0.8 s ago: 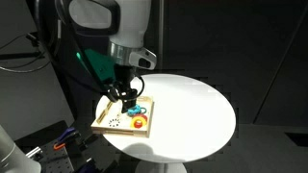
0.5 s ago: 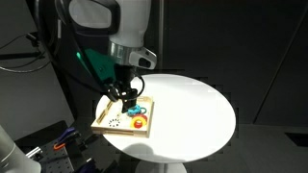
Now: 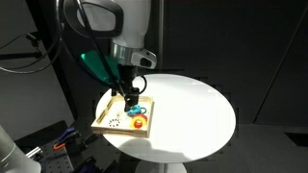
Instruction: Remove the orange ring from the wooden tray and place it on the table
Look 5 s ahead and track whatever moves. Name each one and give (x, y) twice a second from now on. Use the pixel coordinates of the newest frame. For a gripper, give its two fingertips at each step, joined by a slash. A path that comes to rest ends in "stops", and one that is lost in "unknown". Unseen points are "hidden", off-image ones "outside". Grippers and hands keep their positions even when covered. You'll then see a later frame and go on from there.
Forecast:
orange ring: (138, 123) (138, 123) (138, 123) (138, 123) (138, 123) (138, 123) (138, 123) (138, 123) (139, 122) (142, 117) (157, 114)
gripper: (125, 112)/(114, 97) (138, 108)/(125, 97) (143, 110)/(131, 101) (143, 111)/(132, 103) (141, 114)/(130, 106) (138, 121)/(128, 112) (140, 124)/(130, 115) (138, 124)/(128, 116) (135, 123)/(131, 120) (139, 115)/(138, 114) (154, 111)/(153, 110)

